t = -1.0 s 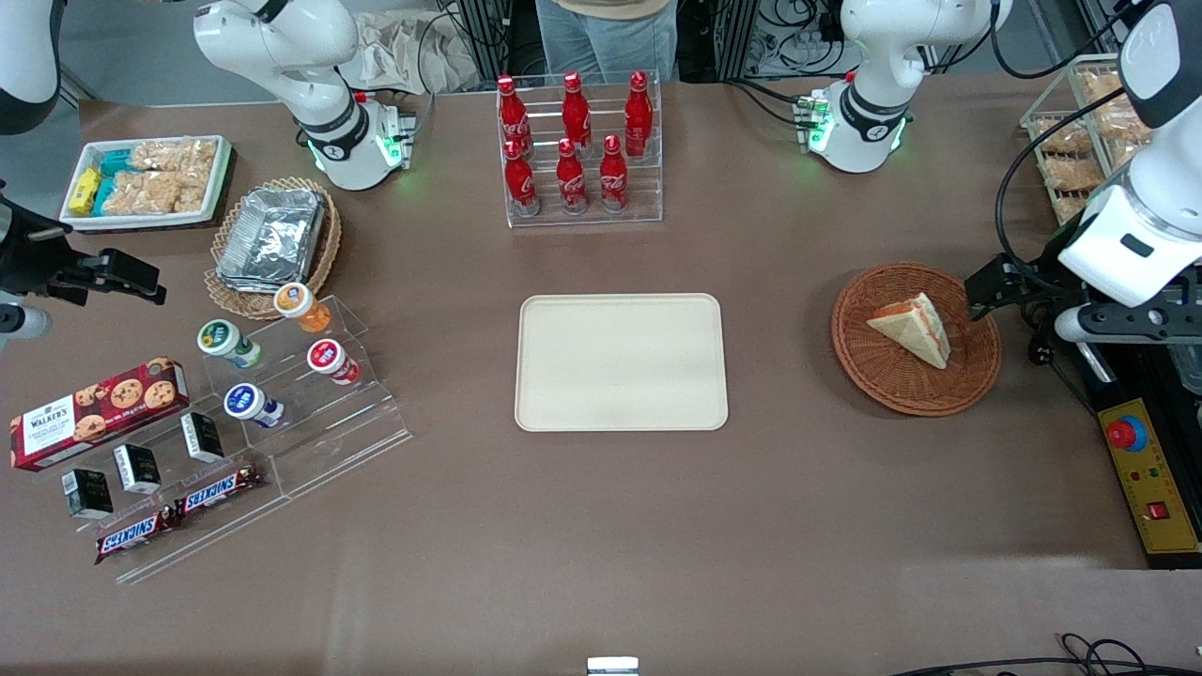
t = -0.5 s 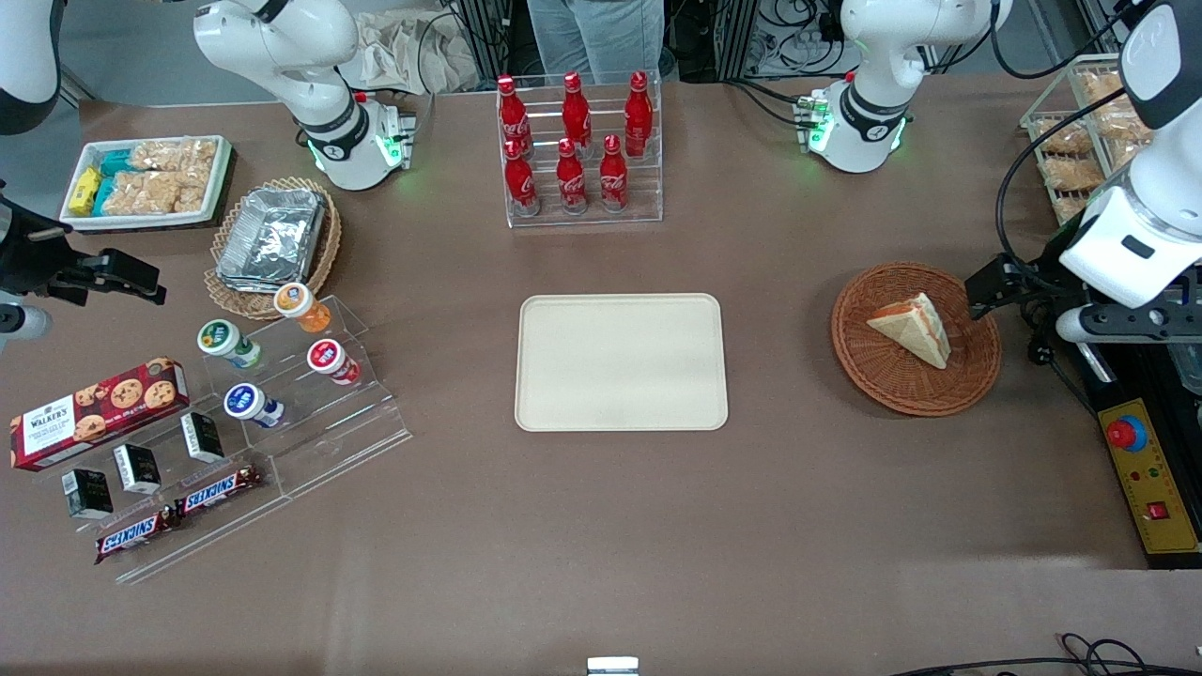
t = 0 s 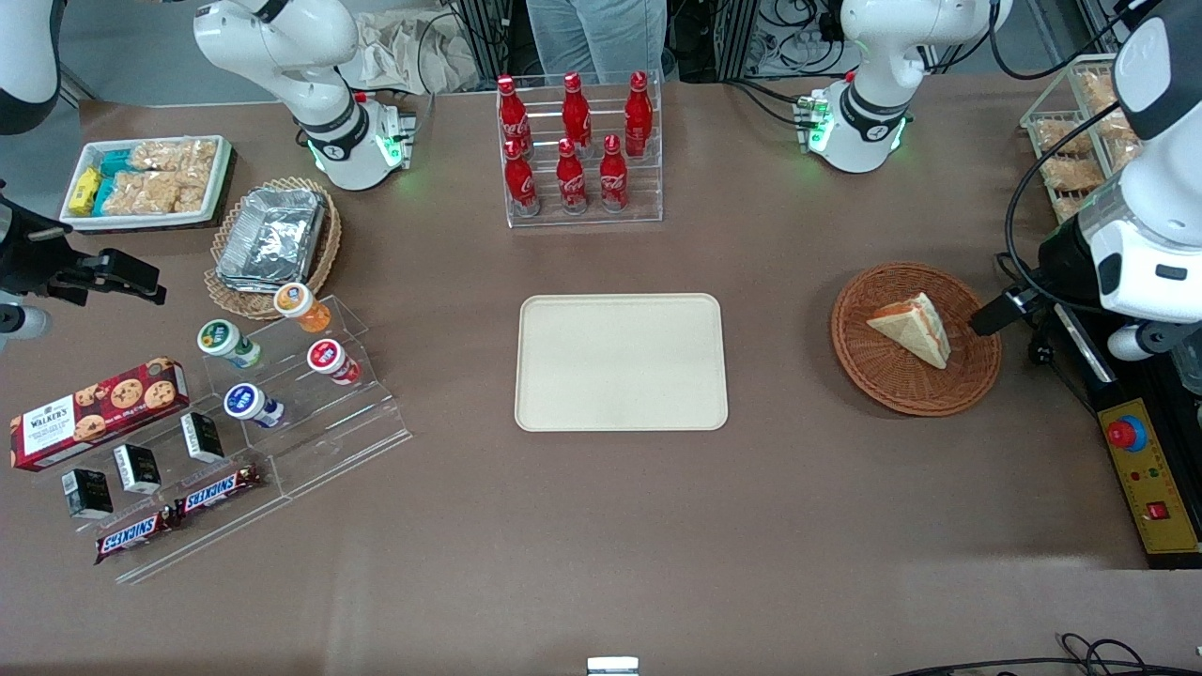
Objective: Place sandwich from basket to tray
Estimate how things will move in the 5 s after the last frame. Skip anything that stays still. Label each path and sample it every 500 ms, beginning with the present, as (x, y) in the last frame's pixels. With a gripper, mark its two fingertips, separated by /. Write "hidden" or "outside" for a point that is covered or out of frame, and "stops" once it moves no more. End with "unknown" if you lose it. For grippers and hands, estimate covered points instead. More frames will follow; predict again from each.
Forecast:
triangular sandwich: (913, 329) (913, 329) (913, 329) (913, 329) (913, 329) (913, 329) (912, 329) (915, 325) (898, 315) (815, 333) (732, 353)
gripper: (979, 332)/(1033, 294) (972, 303)/(1006, 256) (958, 316)/(983, 272) (929, 328)/(950, 286) (922, 335)/(941, 294) (909, 339)/(927, 299) (906, 336)/(918, 311) (907, 331)/(917, 315) (895, 311)/(907, 301) (799, 306)/(814, 301) (722, 332)/(737, 330)

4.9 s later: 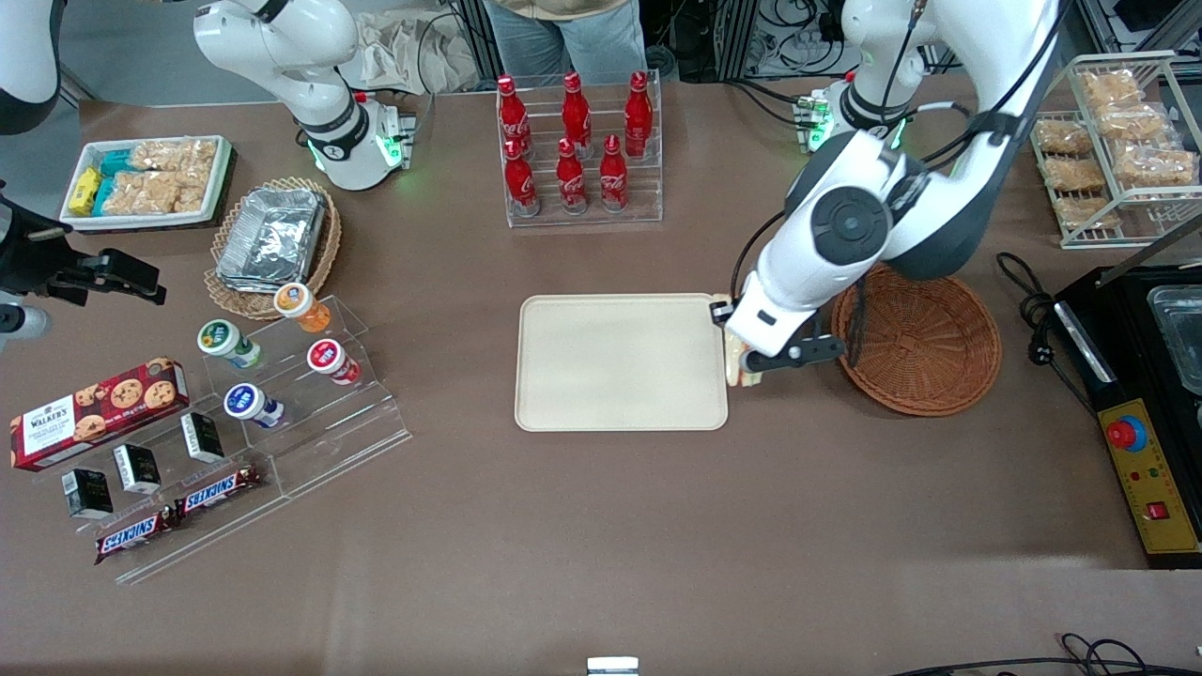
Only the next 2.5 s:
triangular sandwich: (742, 351) (701, 360) stops
gripper: (735, 325)/(751, 322) (693, 339)/(706, 338) (693, 350)/(713, 349) (694, 366)/(746, 358) (792, 378)/(857, 370) (866, 390)/(933, 380)

